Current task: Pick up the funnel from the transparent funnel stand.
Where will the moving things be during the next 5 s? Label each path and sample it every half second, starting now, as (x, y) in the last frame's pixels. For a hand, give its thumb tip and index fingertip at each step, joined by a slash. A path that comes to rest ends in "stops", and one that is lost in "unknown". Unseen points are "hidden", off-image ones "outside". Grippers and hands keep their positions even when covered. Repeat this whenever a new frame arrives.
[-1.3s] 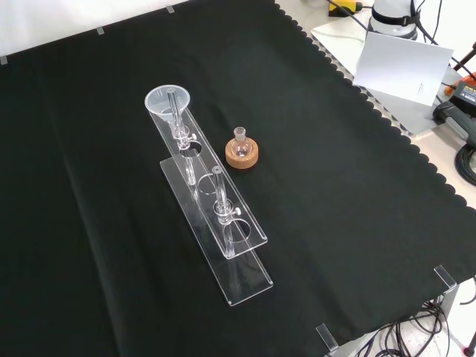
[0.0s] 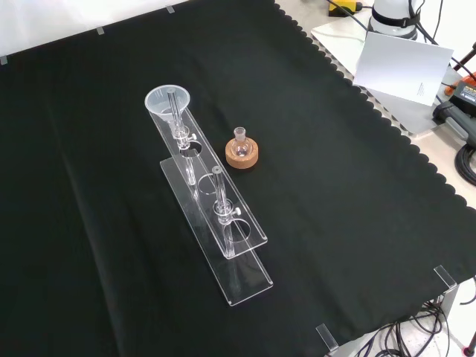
white five-fingered robot hand: outside outside outside (178, 53)/(121, 45) (196, 79)/(130, 74) (208, 90)/(136, 92) (208, 98)/(136, 103) (204, 102)/(135, 108) (201, 106)/(133, 113) (201, 109)/(135, 118) (198, 108)/(140, 118)

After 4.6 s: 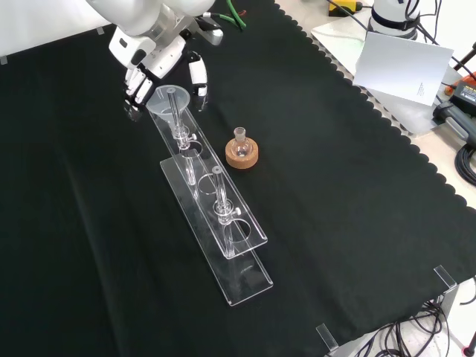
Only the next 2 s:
translucent plastic funnel: (167, 106) (168, 106) (170, 104) (173, 94) (176, 67)
white five-fingered robot hand: (201, 109)/(135, 119) (198, 107)/(141, 118) (199, 108)/(144, 117) (202, 100)/(147, 104) (206, 73)/(147, 75)

